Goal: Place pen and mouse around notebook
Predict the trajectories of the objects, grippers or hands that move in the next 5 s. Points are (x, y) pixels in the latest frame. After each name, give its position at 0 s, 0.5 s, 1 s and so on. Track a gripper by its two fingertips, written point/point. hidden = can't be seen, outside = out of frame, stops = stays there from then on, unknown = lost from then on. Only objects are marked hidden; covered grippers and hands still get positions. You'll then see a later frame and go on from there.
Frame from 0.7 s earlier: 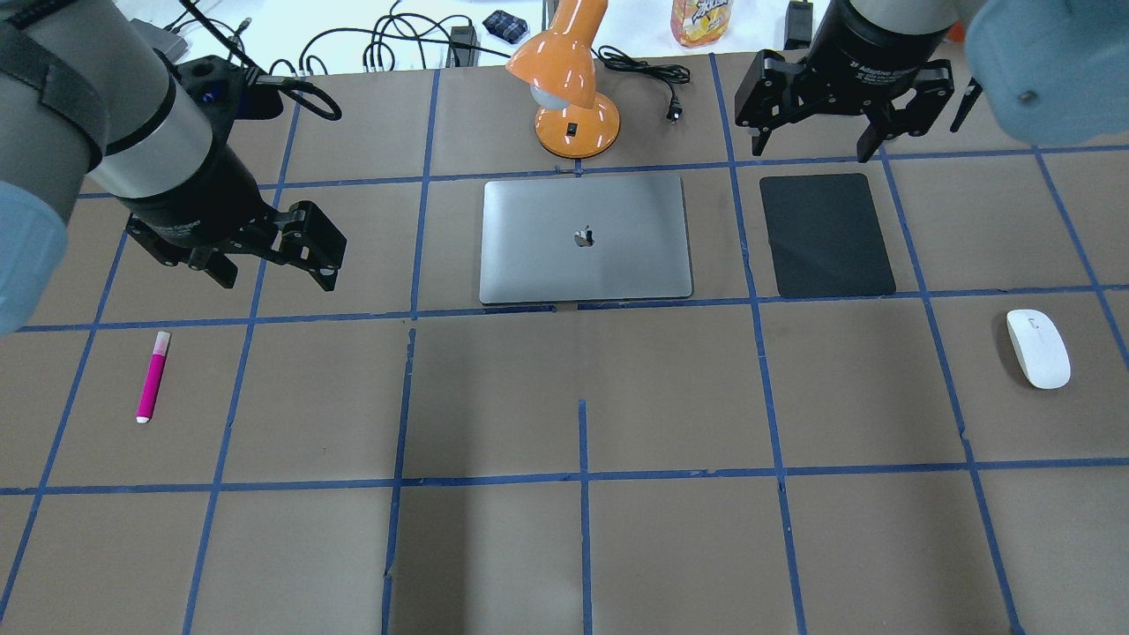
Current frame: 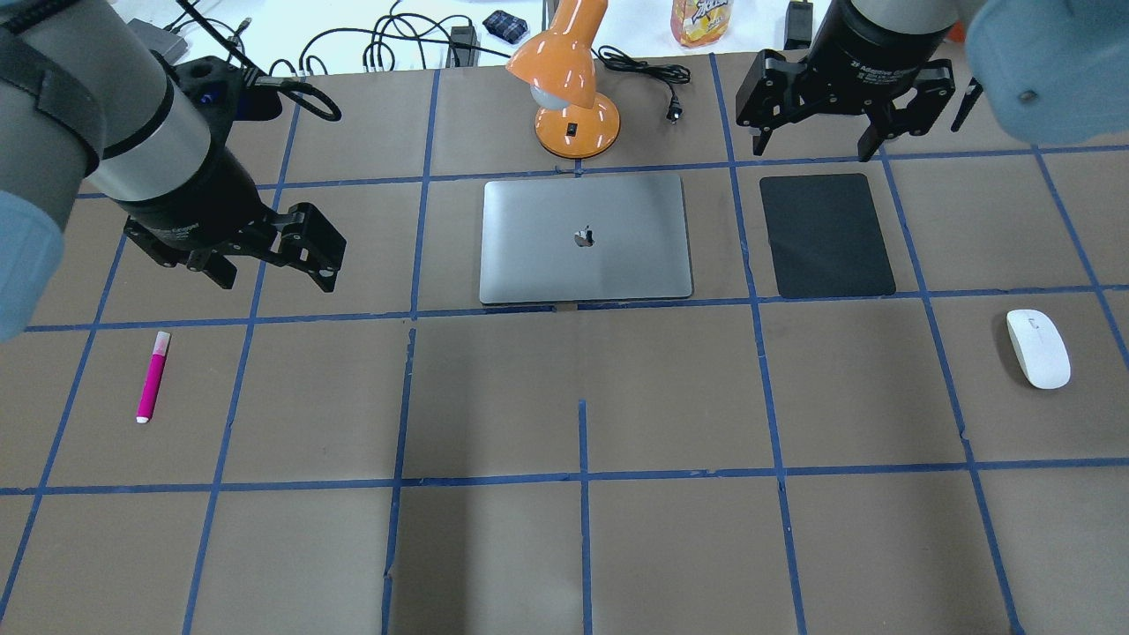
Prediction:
white computer mouse: (1037, 347) (1037, 347) (1037, 347) (1037, 347) (1037, 347) (1037, 347) (1037, 347) (1037, 347) (1041, 337) (935, 261) (858, 231)
robot's left gripper: (238, 281)/(330, 284) (238, 291)/(332, 295) (236, 302)/(328, 306) (177, 312)/(265, 304) (76, 325)/(158, 312) (70, 361)/(141, 357) (85, 371)/(149, 370) (99, 388)/(159, 385) (122, 395)/(163, 392) (138, 397)/(159, 395) (139, 391)/(151, 391)
robot's right gripper: (763, 145)/(860, 152) (876, 141)/(974, 135) (1029, 199)/(1116, 189) (1053, 286)/outside (1020, 342)/(1088, 340) (1011, 348)/(1076, 347) (1009, 349)/(1065, 348) (1015, 349)/(1058, 348) (1005, 323)/(1050, 323) (899, 254)/(942, 255) (814, 223)/(854, 225)

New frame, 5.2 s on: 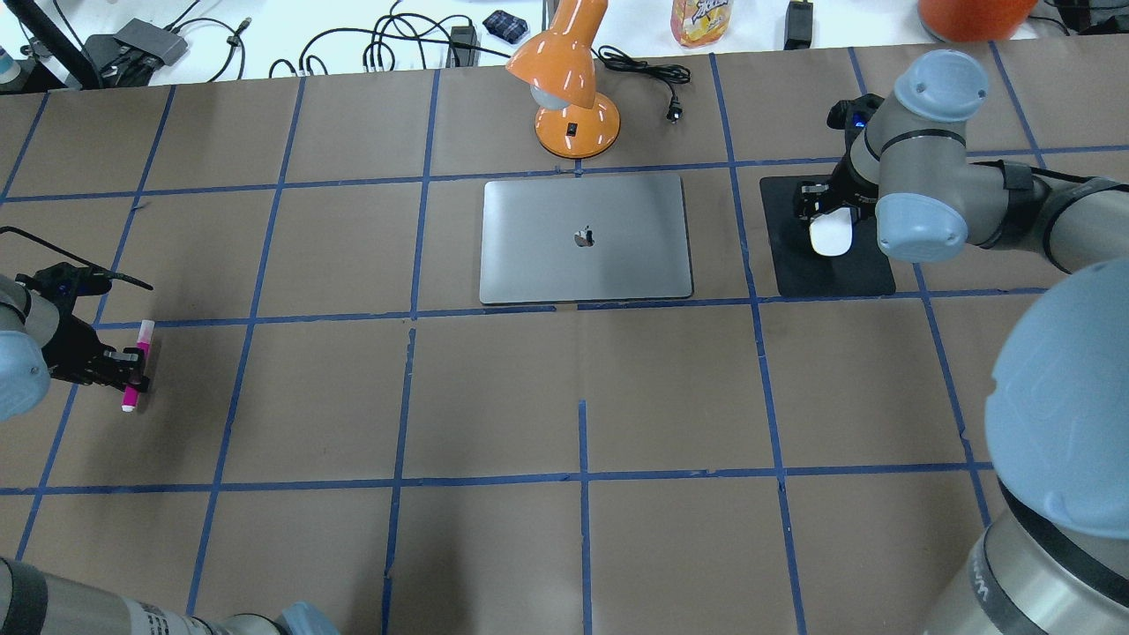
pink marker pen: (138, 365) (150, 329) (252, 289) (369, 279) (464, 313) (530, 340) (564, 344) (580, 345) stops
robot's left gripper: (133, 384)/(144, 383) (133, 347)/(146, 345) (237, 291)/(249, 286) (375, 294)/(384, 285) (474, 321)/(480, 311) (542, 350)/(545, 338) (578, 353)/(580, 341) (597, 356)/(599, 344) (593, 359)/(605, 309) (535, 316)/(569, 262) (426, 262)/(483, 223)
robot's right gripper: (809, 219)/(848, 221) (799, 219)/(855, 220) (792, 201)/(859, 202) (776, 180)/(861, 185) (781, 167)/(880, 169) (777, 166)/(876, 168) stops

